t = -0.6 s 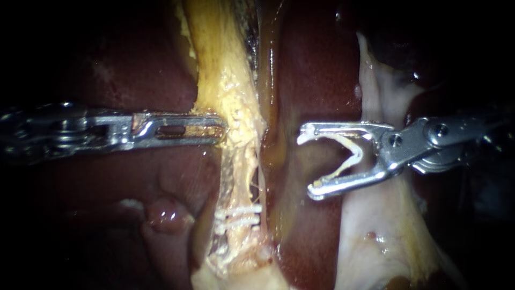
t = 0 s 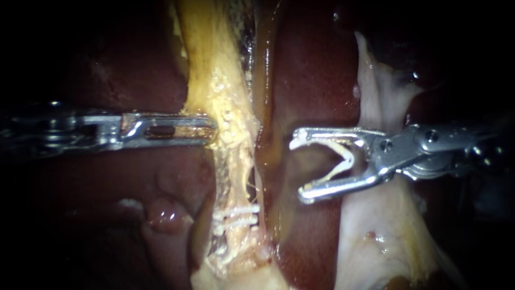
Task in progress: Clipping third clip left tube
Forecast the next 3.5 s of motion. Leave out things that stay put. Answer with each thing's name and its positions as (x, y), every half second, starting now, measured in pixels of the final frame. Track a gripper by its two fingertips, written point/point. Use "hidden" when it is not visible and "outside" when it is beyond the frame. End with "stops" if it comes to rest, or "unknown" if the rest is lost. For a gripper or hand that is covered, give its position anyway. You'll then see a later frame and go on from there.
white surgical clip: (327, 160) (294, 172) (261, 184) (244, 183) (233, 181) (231, 187) (220, 191) (213, 176)
yellow gallbladder with duct: (223, 105) (209, 106) (196, 108) (190, 108) stops
left gripper: (217, 126)/(215, 135) (188, 123)/(185, 132) (159, 121)/(156, 129) (150, 120)/(147, 130) stops
right gripper: (291, 135)/(300, 197) (262, 152)/(271, 205) (234, 169)/(242, 212) (219, 169)/(224, 209) (211, 167)/(211, 207) (211, 174)/(210, 215) (205, 178)/(201, 221) (200, 167)/(190, 201)

